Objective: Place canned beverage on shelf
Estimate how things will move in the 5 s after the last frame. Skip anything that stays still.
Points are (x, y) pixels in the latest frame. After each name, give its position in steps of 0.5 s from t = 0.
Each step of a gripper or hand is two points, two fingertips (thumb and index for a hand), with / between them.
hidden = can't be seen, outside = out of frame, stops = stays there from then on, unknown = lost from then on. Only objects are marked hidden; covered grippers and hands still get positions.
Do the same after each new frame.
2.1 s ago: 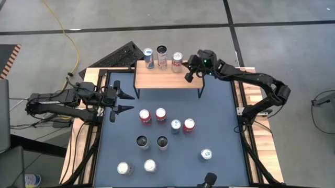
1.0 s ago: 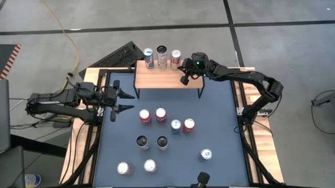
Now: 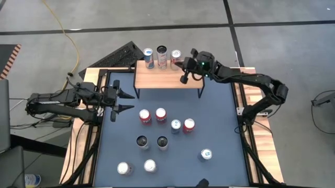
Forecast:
operator's hand: outside outside (208, 187)/(212, 181) (208, 186)/(212, 180) (208, 186)/(213, 178) (207, 184)/(212, 176) (205, 179)/(209, 168) (202, 173)/(205, 161) (200, 172)/(202, 161) (198, 173)/(199, 162) (196, 173)/(197, 162)
robot's right gripper: (176, 62)/(176, 62) (175, 59)/(178, 54) (179, 57)/(183, 51) (177, 61)/(182, 52) (177, 61)/(183, 52) (180, 42)/(186, 35) (180, 38)/(180, 38) (180, 39)/(180, 39) (177, 44)/(177, 44) (176, 46)/(176, 46) (175, 47)/(175, 47)

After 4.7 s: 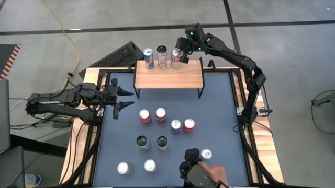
operator's hand: (197, 173)/(198, 162) (196, 174)/(197, 162) (198, 177)/(200, 167) (198, 182)/(200, 176) (197, 187)/(200, 185) (199, 187)/(202, 182) (202, 187)/(205, 179) (209, 186)/(213, 177) (213, 187)/(217, 179) (208, 186)/(212, 178) (204, 182)/(208, 174)
robot's right gripper: (176, 47)/(176, 47) (175, 48)/(175, 48) (176, 43)/(176, 43) (178, 56)/(178, 56) (176, 59)/(176, 59) (177, 56)/(177, 56) (177, 54)/(177, 53) (181, 59)/(186, 48) (184, 64)/(189, 55) (179, 65)/(184, 55) (177, 64)/(182, 54)

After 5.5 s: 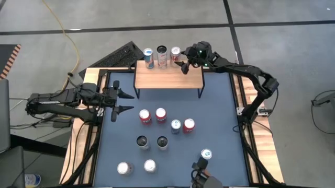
operator's hand: (200, 178)/(205, 170) outside (210, 186)/(215, 180) (199, 176)/(205, 168) (197, 173)/(202, 164) (195, 172)/(201, 164) (196, 172)/(201, 164) (197, 173)/(202, 166) (198, 175)/(200, 167) (200, 177)/(200, 167) (202, 176)/(202, 165)
robot's right gripper: (175, 62)/(180, 53) (178, 63)/(181, 59) (181, 59)/(184, 52) (173, 51)/(179, 40) (171, 51)/(177, 40) (170, 55)/(176, 45) (172, 56)/(177, 46) (173, 56)/(177, 49) (175, 61)/(177, 54) (176, 62)/(176, 54) (178, 61)/(178, 53)

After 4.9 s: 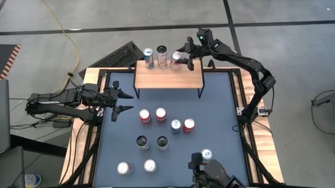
operator's hand: (202, 176)/(202, 165) (203, 177)/(202, 166) (202, 177)/(200, 163) (201, 176)/(199, 162) (201, 176)/(199, 162) (200, 176)/(198, 162) (200, 177)/(198, 162) (206, 177)/(206, 163) (209, 178)/(210, 167) (209, 175)/(210, 164) (209, 174)/(210, 162)
robot's right gripper: (177, 61)/(178, 53) (178, 61)/(178, 53) (177, 59)/(176, 52) (176, 58)/(175, 50) (175, 58)/(175, 50) (176, 58)/(175, 50) (176, 59)/(175, 49) (179, 54)/(179, 43) (185, 55)/(185, 54) (184, 49)/(184, 49) (181, 51)/(181, 51)

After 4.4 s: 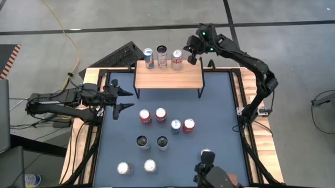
robot's left gripper: (133, 95)/(134, 104) (133, 95)/(134, 104) (133, 94)/(134, 103) (133, 96)/(134, 105) (136, 106)/(134, 115) (138, 110)/(136, 119) stops
robot's right gripper: (183, 48)/(184, 48) (181, 51)/(181, 51) (179, 48)/(179, 48) (190, 53)/(190, 52) (196, 99)/(197, 89) (189, 122)/(188, 111) (192, 127)/(189, 117) (192, 126)/(190, 114) (191, 131)/(187, 121) (191, 131)/(187, 121) (190, 129)/(186, 118)

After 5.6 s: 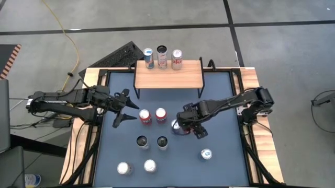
red soda can: (188, 126) (188, 126) (187, 125) (187, 125) (186, 122) (186, 109) (190, 87) (194, 65) stops
robot's right gripper: (194, 131)/(188, 119) (191, 130)/(185, 118) (192, 130)/(185, 120) (191, 129)/(186, 121) (189, 126)/(187, 118) (190, 111)/(190, 103) (192, 81)/(194, 73) (195, 66)/(196, 59) stops

